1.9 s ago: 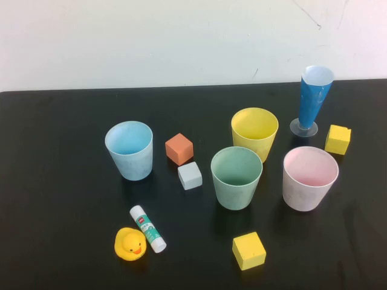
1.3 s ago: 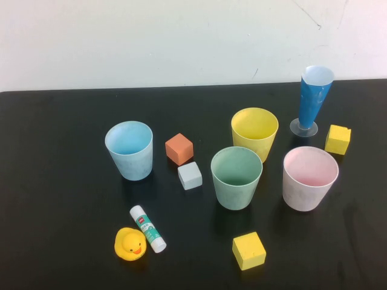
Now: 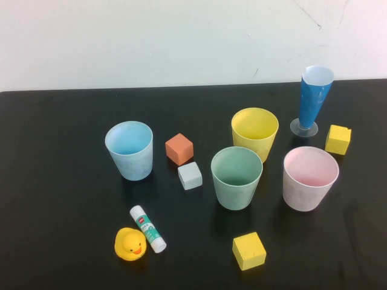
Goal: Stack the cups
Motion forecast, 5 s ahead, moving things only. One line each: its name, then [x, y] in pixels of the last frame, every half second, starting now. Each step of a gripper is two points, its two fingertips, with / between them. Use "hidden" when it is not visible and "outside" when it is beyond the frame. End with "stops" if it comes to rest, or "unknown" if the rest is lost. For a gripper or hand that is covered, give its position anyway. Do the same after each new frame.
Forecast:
light blue cup: [130, 150] [130, 150] [130, 150] [130, 150] [130, 150] [130, 150] [128, 151] [137, 138] [193, 99] [235, 149] [239, 167]
robot's left gripper: outside outside outside [21, 147]/[21, 147] [117, 109]/[117, 109] [118, 131]/[126, 133] [115, 134]/[133, 140] [129, 143]/[131, 143] [205, 99]/[206, 99] [239, 141]/[241, 142] [235, 128]/[248, 137]

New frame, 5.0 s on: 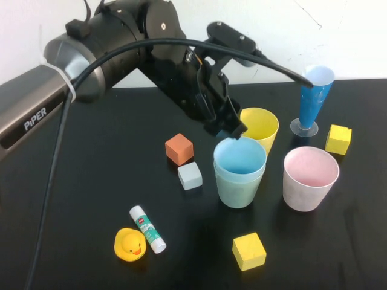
pink cup: [309, 178] [309, 178] [309, 178] [309, 178] [299, 137] [290, 95] [270, 94] [259, 108] [256, 118] [253, 127] [256, 127]
robot's left gripper: [235, 128]/[248, 137] [200, 6]/[210, 10] outside outside outside outside [13, 265]/[13, 266] [8, 259]/[9, 259] stops
robot's right gripper: outside outside [369, 140]/[372, 136] [322, 166]/[332, 150] [312, 175]/[316, 169] [299, 107]/[300, 105] [258, 78]/[259, 76] [259, 95]/[260, 93] [257, 100]/[263, 91] [255, 105]/[266, 90] [252, 123]/[262, 108]

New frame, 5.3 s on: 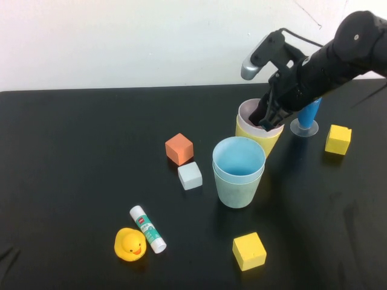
pink cup: [259, 126] [251, 113] [244, 99] [241, 112] [240, 142] [240, 154] stops
yellow cup: [258, 134] [250, 121] [241, 109] [239, 122] [239, 150] [239, 161] stops
robot's left gripper: [8, 258]/[8, 258] [37, 244]/[38, 244] [39, 245]/[40, 245] [39, 244]/[39, 244] [39, 244]/[39, 244] [39, 244]/[39, 244] [43, 239]/[43, 240] [43, 239]/[43, 239] [51, 245]/[51, 245] [60, 273]/[61, 273] [34, 273]/[34, 273]
robot's right gripper: [253, 123]/[259, 115] [250, 88]/[251, 86] [250, 59]/[251, 56] [253, 125]/[255, 123] [244, 141]/[248, 135] [232, 121]/[239, 110] [334, 39]/[334, 39] outside outside outside outside

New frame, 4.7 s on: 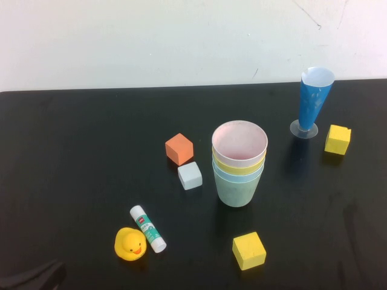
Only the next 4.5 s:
robot's left gripper: [59, 275]/[60, 275] outside outside outside stops

